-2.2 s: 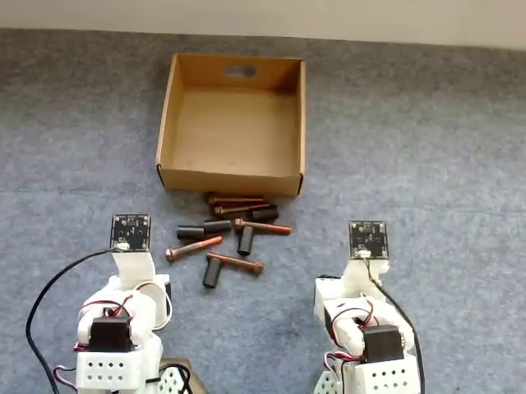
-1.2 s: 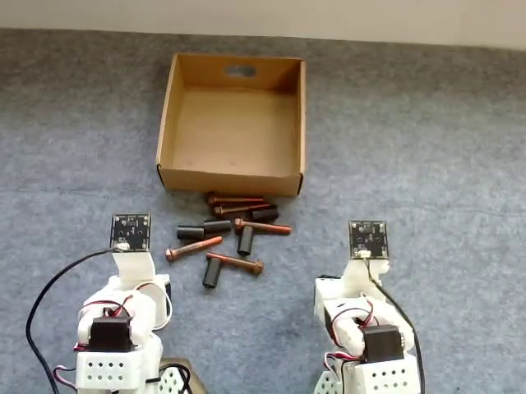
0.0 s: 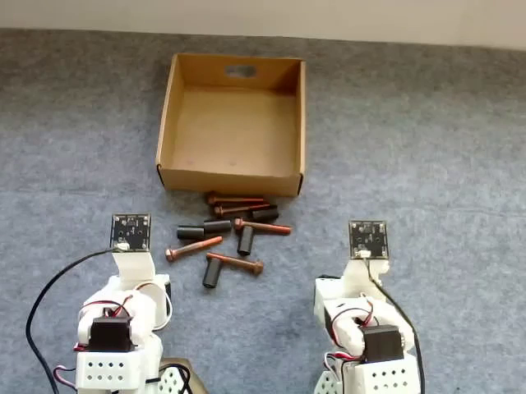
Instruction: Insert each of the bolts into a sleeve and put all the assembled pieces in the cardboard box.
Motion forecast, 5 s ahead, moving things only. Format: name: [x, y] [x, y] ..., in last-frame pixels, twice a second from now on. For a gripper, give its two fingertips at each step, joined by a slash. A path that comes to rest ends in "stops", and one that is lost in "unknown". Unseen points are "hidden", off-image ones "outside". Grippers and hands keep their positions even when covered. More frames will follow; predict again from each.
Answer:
right gripper: [321, 281]/[328, 280] [321, 281]/[328, 280] [321, 281]/[328, 280] [317, 274]/[323, 273] [298, 239]/[305, 238] [300, 217]/[319, 208] [278, 225]/[300, 215] [249, 239]/[272, 230] [245, 241]/[264, 234] [240, 243]/[256, 237] [259, 246]/[275, 241]

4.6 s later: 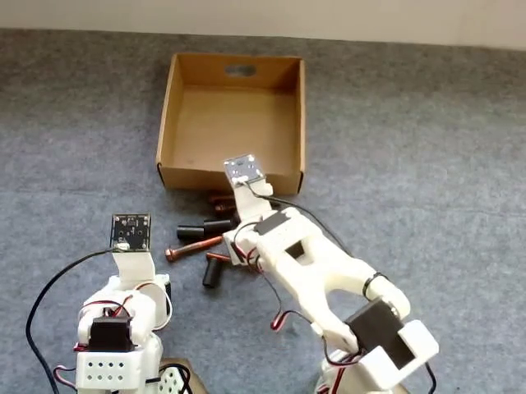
left gripper: [151, 286]/[159, 286] [151, 286]/[159, 286] [151, 286]/[159, 286] [151, 286]/[159, 286] [151, 286]/[159, 286] [151, 286]/[159, 286] [151, 286]/[159, 286] [151, 286]/[159, 286] [151, 279]/[159, 279] [147, 259]/[158, 260] [131, 232]/[153, 232]
right gripper: [239, 243]/[255, 238] [265, 247]/[280, 241] [293, 267]/[309, 262] [323, 291]/[339, 286] [322, 284]/[337, 279] [321, 285]/[336, 280] [323, 282]/[338, 277] [325, 268]/[341, 263] [325, 260]/[341, 257] [321, 266]/[338, 264] [320, 268]/[337, 265]

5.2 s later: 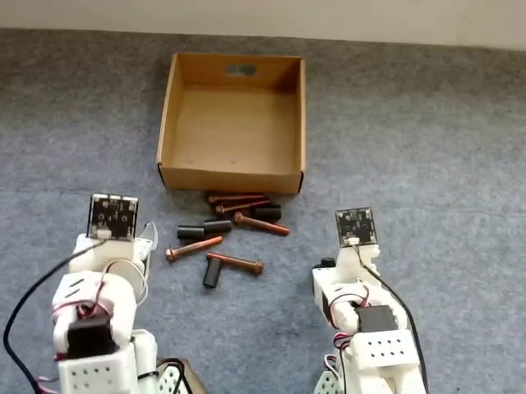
copper bolt: [194, 248] [194, 248] [194, 248] [194, 247] [193, 244] [192, 244] [189, 245] [180, 248] [172, 251] stops
left gripper: [125, 222]/[151, 222] [135, 250]/[162, 250] [146, 257]/[172, 256] [151, 254]/[176, 253] [153, 249]/[176, 248] [155, 247]/[176, 246] [159, 248]/[174, 248] [150, 248]/[165, 251] [140, 248]/[156, 255] [141, 254]/[164, 247] [146, 257]/[169, 244]

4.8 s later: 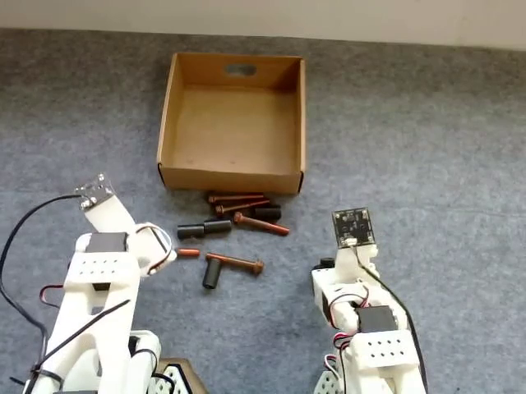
copper bolt: [170, 252] [170, 252] [170, 247] [170, 241] [170, 241] [170, 241] [170, 241] [170, 246] [165, 258] [159, 274] [157, 282]
left gripper: [145, 255]/[168, 241] [147, 259]/[170, 247] [144, 252]/[165, 236] [141, 244]/[160, 224] [146, 244]/[165, 225] [147, 245]/[167, 224] [151, 247]/[172, 228] [156, 253]/[172, 239] [155, 260]/[169, 253] [152, 267]/[167, 267] [151, 267]/[169, 271]

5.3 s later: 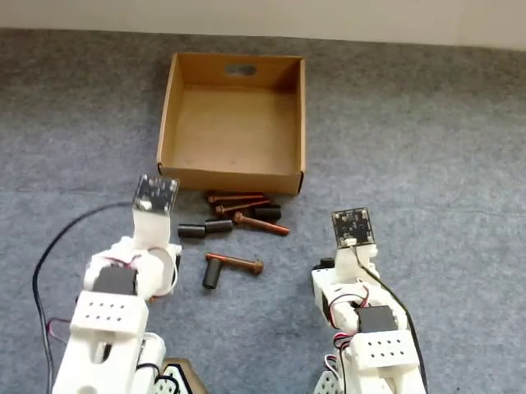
copper bolt: [162, 279] [163, 280] hidden hidden [163, 280] [162, 280] [160, 277] [176, 272] [187, 276] [187, 275] [188, 270]
left gripper: [151, 259]/[174, 263] [152, 271]/[176, 276] [159, 277]/[182, 282] [157, 276]/[180, 281] [153, 277]/[176, 282] [155, 273]/[173, 278] [157, 268]/[169, 272] [174, 263]/[185, 267] [186, 267]/[196, 272] [186, 266]/[196, 271] [188, 254]/[198, 259]

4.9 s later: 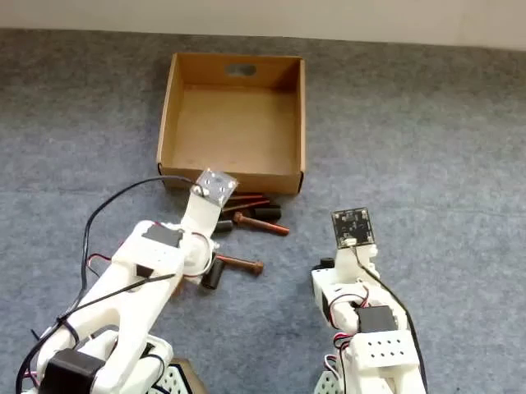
black sleeve: [328, 270] [327, 257] [303, 242] [275, 211] [271, 209] [269, 197] [277, 195] [280, 196] [279, 199] stops
copper bolt: [188, 270] hidden hidden [185, 162] [200, 156] [209, 157] [218, 156] [227, 147] [257, 158] [261, 154] [270, 143]
left gripper: [187, 261]/[197, 266] [189, 225]/[199, 229] [181, 181]/[194, 183] [181, 150]/[198, 147] [194, 147]/[213, 141] [203, 149]/[224, 140] [211, 148]/[234, 139] [219, 139]/[245, 129] [251, 150]/[275, 143] [255, 147]/[279, 139] [263, 136]/[288, 127]
right gripper: [319, 268]/[336, 266] [317, 255]/[335, 252] [291, 240]/[311, 235] [263, 207]/[283, 202] [258, 206]/[279, 200] [256, 193]/[278, 189] [263, 190]/[286, 185] [266, 190]/[290, 185] [266, 194]/[289, 188] stops

